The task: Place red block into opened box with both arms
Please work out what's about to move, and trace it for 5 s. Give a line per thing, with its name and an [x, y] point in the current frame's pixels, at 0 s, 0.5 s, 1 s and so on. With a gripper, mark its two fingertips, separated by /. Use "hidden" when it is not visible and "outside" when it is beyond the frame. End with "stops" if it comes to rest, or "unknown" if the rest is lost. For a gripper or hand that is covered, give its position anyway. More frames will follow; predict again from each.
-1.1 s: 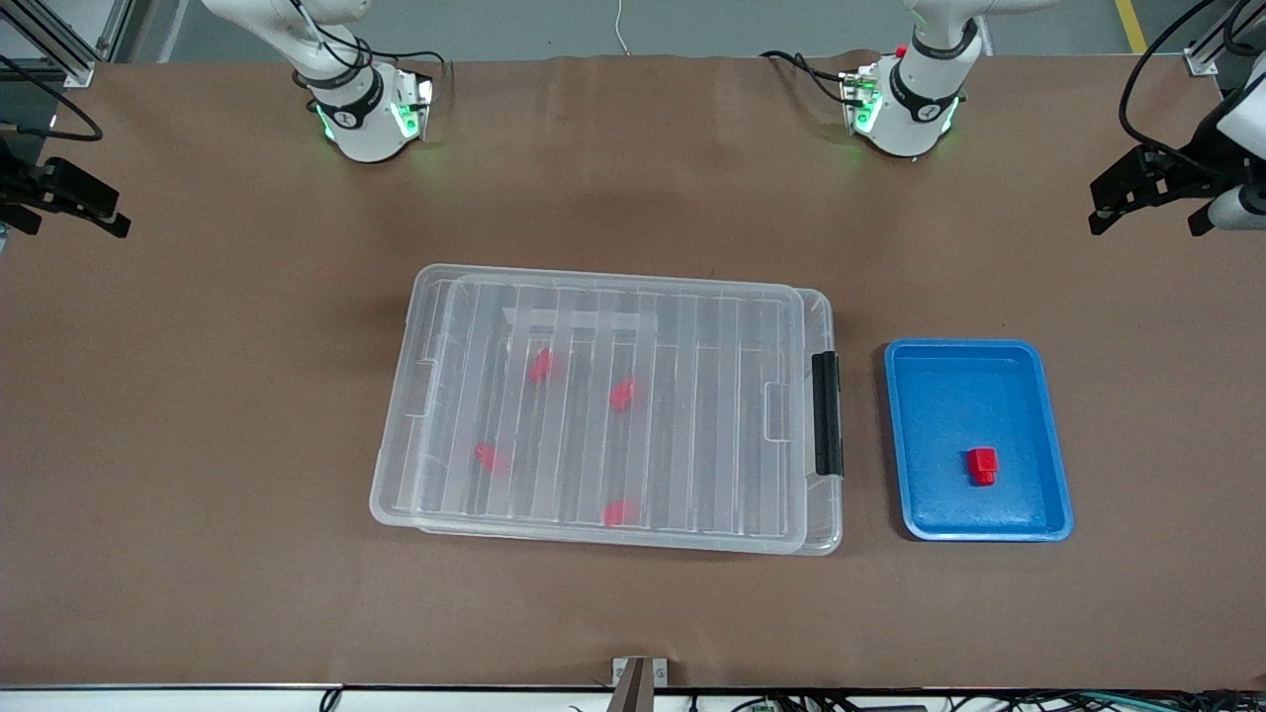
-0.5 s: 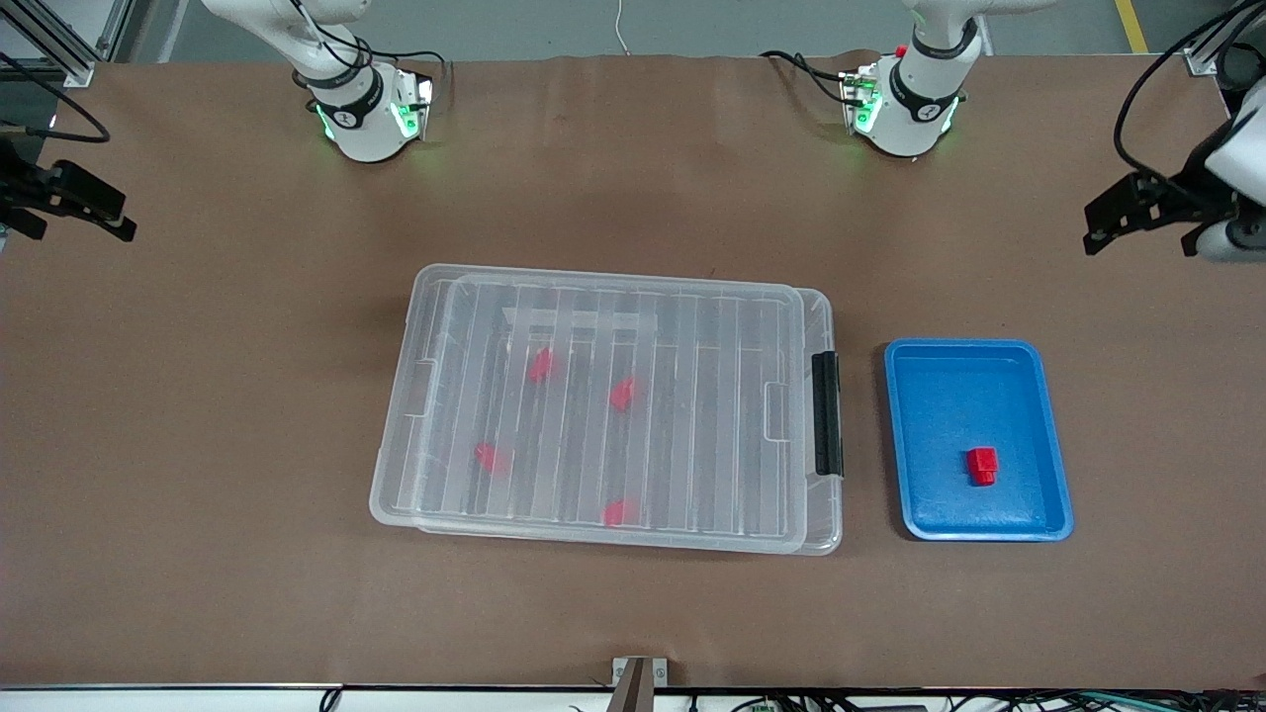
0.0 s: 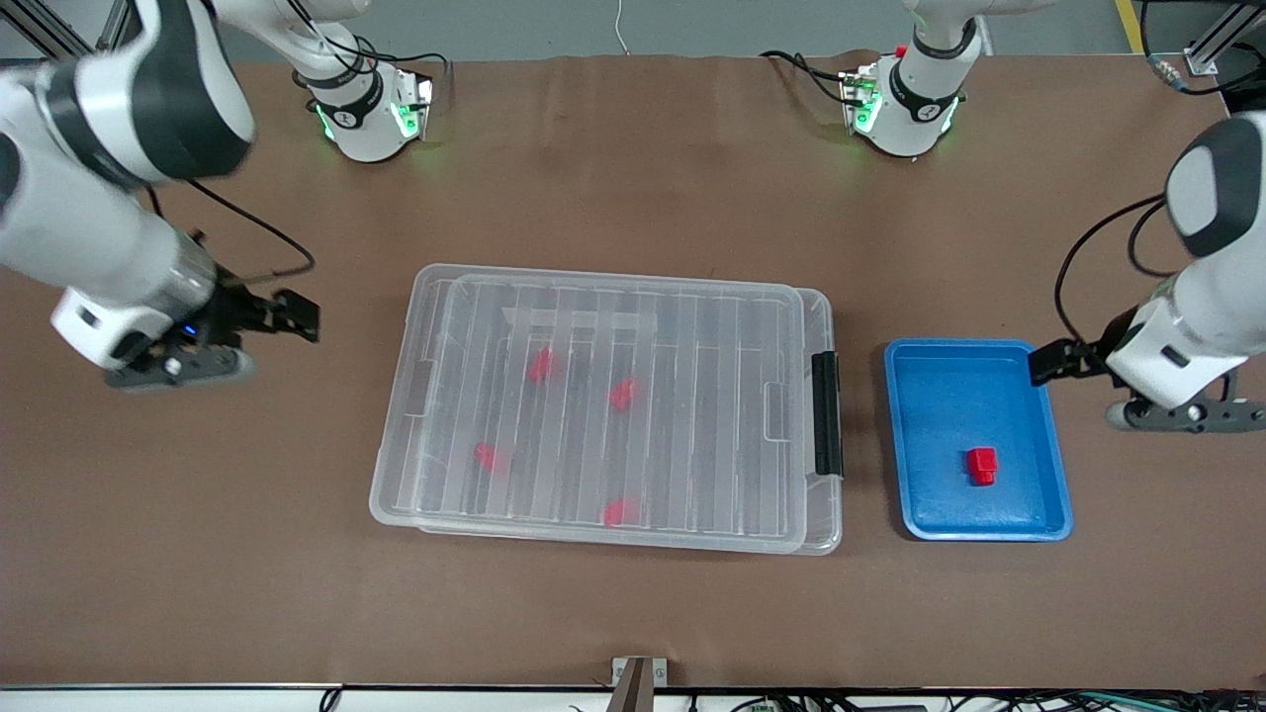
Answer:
clear plastic box lid: [597, 407] [597, 407] [583, 407] [551, 407] [491, 403] [475, 403] stops
red block: [981, 465] [981, 465] [982, 466] [984, 470] [984, 473] [947, 439] [837, 420] [777, 409] hidden hidden hidden
robot's left gripper: [1036, 379]/[1111, 381] [1001, 431]/[1062, 429] [965, 455]/[1016, 453] [955, 469]/[986, 468] [972, 474]/[993, 474] [922, 432]/[947, 433] [770, 388]/[794, 387] [734, 414]/[756, 414] [716, 418]/[736, 418] [701, 422]/[749, 424] [707, 422]/[764, 424]
robot's right gripper: [242, 345]/[313, 335] [340, 398]/[401, 385] [351, 410]/[410, 398] [300, 411]/[360, 403] [231, 404]/[294, 398] [207, 406]/[273, 400] [91, 365]/[170, 365] [4, 249]/[87, 254] [19, 249]/[101, 253] stops

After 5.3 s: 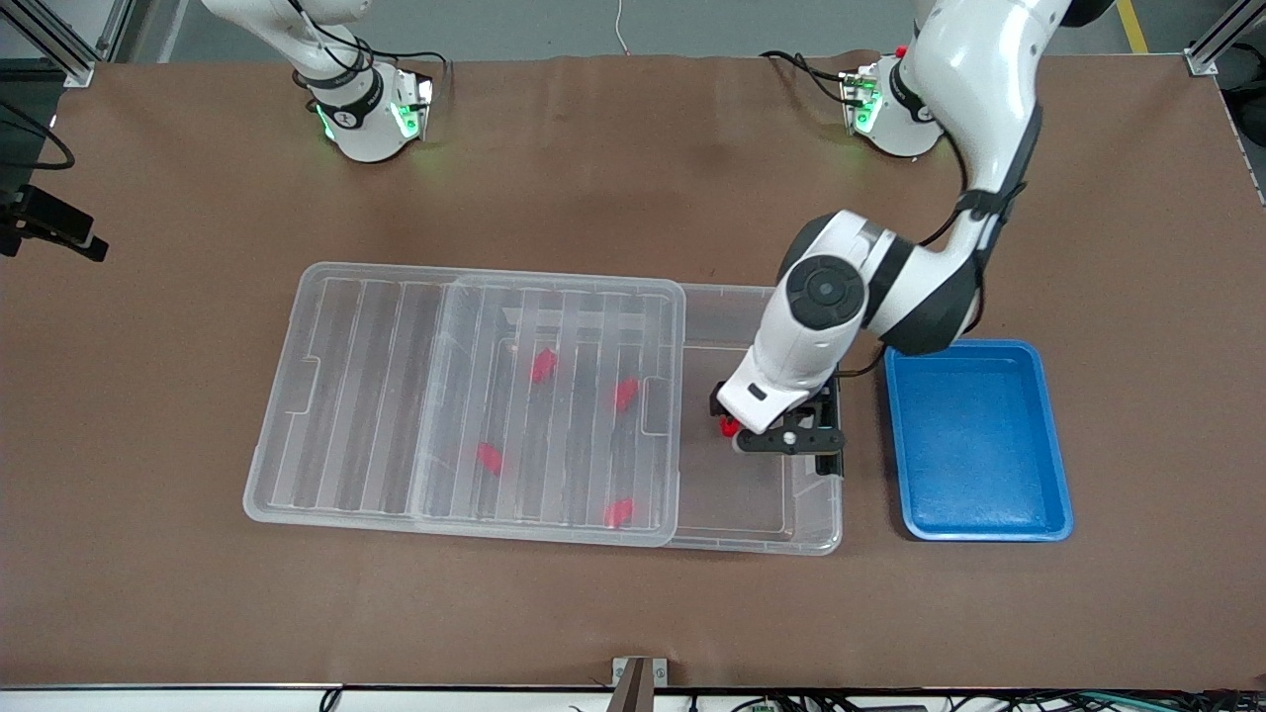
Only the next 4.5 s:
clear plastic box lid: [475, 403] [475, 403] [475, 403] [490, 404] [536, 405] [591, 407] [601, 407] stops
robot's left gripper: [732, 416]/[794, 416] [912, 382]/[991, 374] [1047, 300]/[1137, 298] [1080, 240]/[1168, 243] [1073, 223]/[1161, 226] [1071, 223]/[1159, 226] [1063, 222]/[1150, 227] stops
robot's right gripper: [20, 249]/[102, 254] [64, 292]/[132, 291] [197, 391]/[203, 390] [267, 392]/[268, 392] [325, 392]/[326, 392] [385, 392]/[386, 392] [361, 405]/[380, 398] [125, 338]/[200, 334] [32, 236]/[115, 239] [30, 254]/[113, 257]

